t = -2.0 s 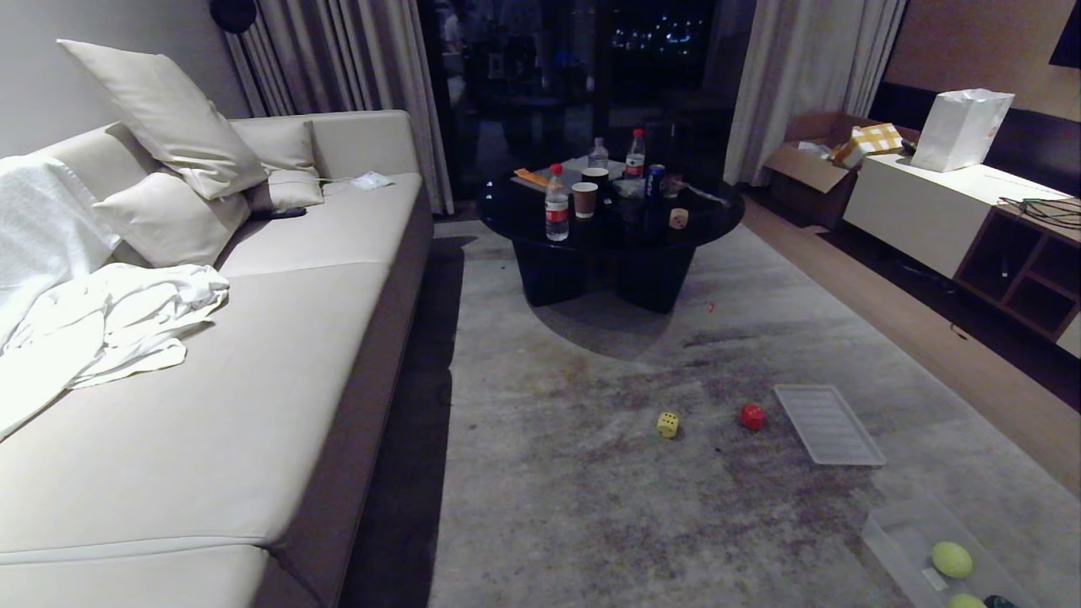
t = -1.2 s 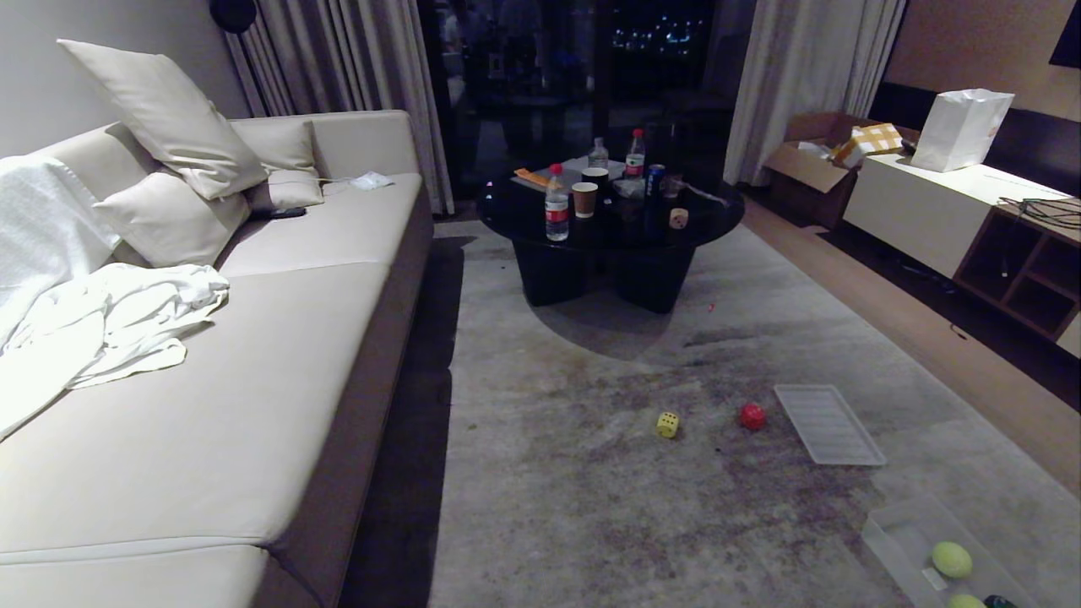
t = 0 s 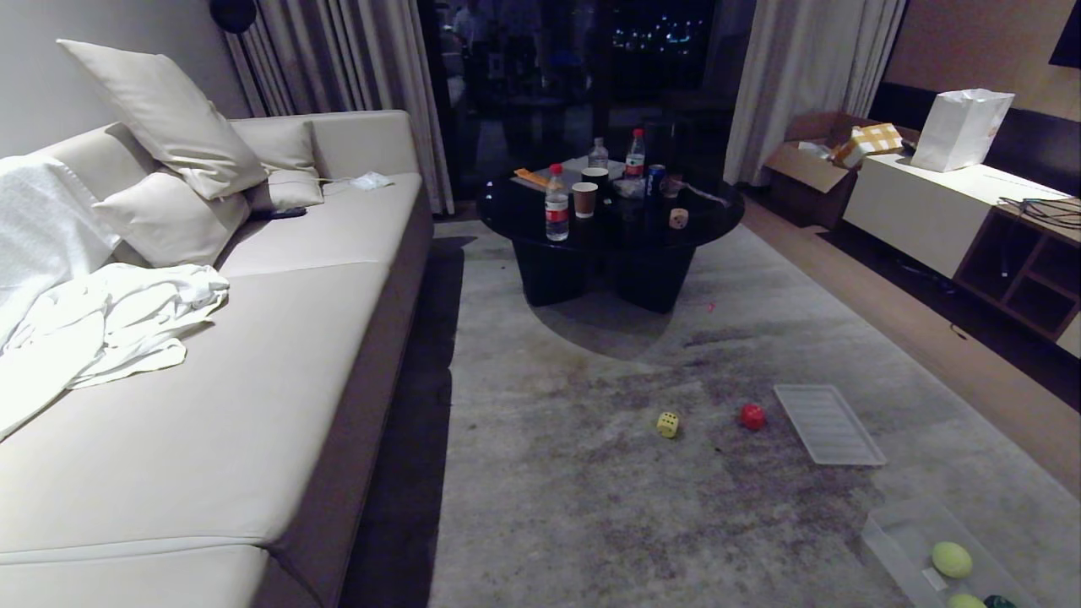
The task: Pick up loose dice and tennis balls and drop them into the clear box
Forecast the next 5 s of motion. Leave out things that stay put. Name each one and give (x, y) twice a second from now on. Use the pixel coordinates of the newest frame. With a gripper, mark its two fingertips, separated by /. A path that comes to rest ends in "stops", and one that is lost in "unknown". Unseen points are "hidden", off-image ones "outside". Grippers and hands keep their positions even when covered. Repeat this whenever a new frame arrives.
yellow die: (669, 426) (669, 426) (669, 426) (671, 433) (677, 448) (685, 470) (698, 507) (705, 530) (708, 529) (709, 503) (712, 482)

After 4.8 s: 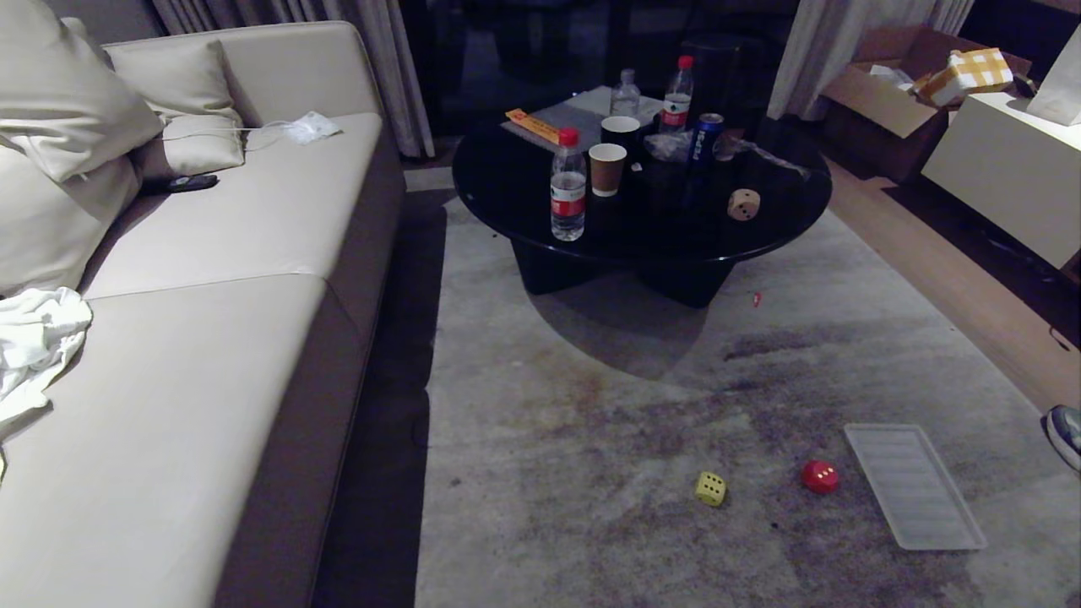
yellow die: (711, 488) (714, 473) (717, 458) (698, 456) (700, 455) (705, 436) (712, 415) (720, 394) (729, 374) (742, 355) (750, 347)

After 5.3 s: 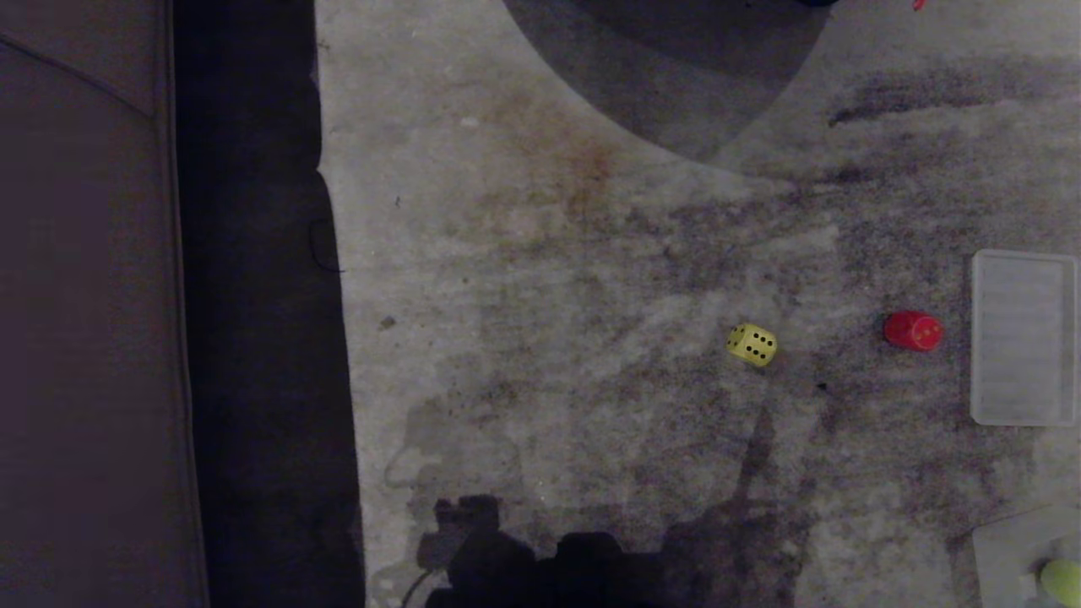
yellow die: (753, 345) (753, 345) (753, 345) (753, 345) (753, 345) (753, 345) (754, 345) (791, 362) (884, 411) (1051, 532) hidden
robot's right gripper: outside (1074, 529)/(1076, 529) (891, 420)/(892, 421) (762, 381)/(796, 390) (738, 373)/(791, 392) (723, 349)/(779, 372) (729, 350)/(770, 366) (747, 352)/(778, 363) (849, 412)/(893, 417) (1045, 576)/outside outside

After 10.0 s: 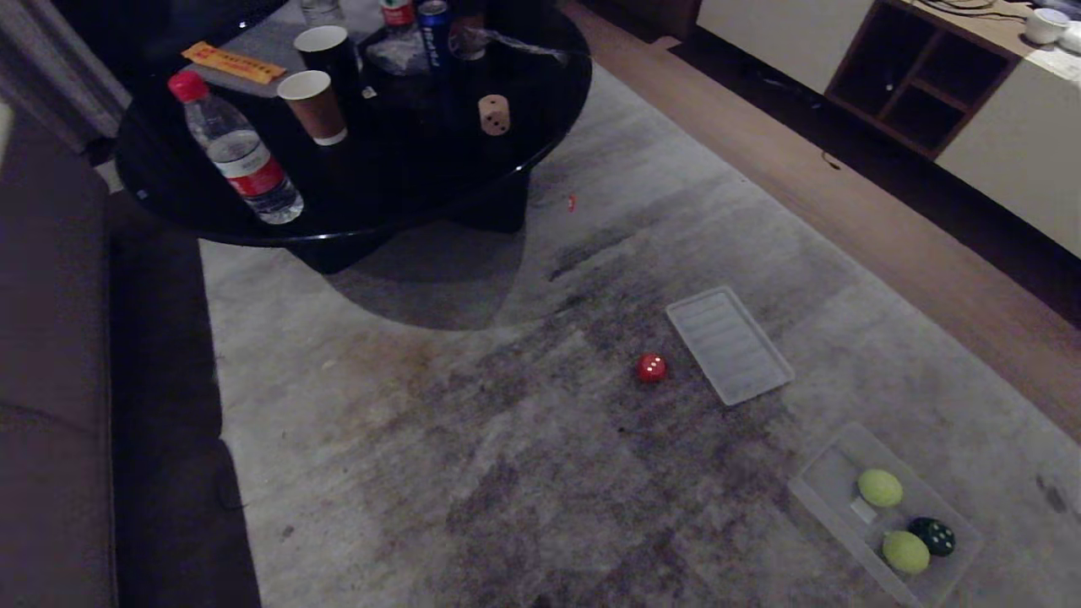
yellow die: hidden hidden hidden hidden hidden hidden hidden hidden (1018, 464) (875, 328) (785, 318)
robot's right gripper: outside outside outside outside outside outside outside outside (1010, 460)/(1057, 473) (842, 313)/(874, 331) (762, 311)/(785, 328)

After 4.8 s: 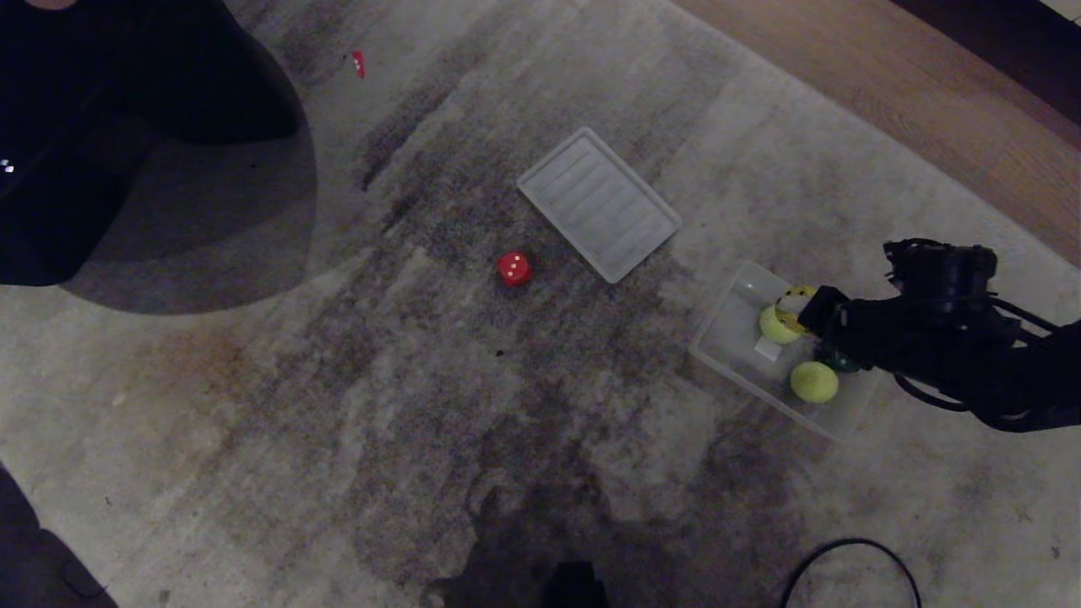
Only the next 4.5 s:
yellow die: (801, 309) (762, 331) (735, 356) stops
robot's right gripper: (782, 311)/(808, 328) (748, 334)/(771, 350) (745, 339)/(782, 364) (806, 351)/(833, 367) (956, 447)/(957, 447) outside outside stops

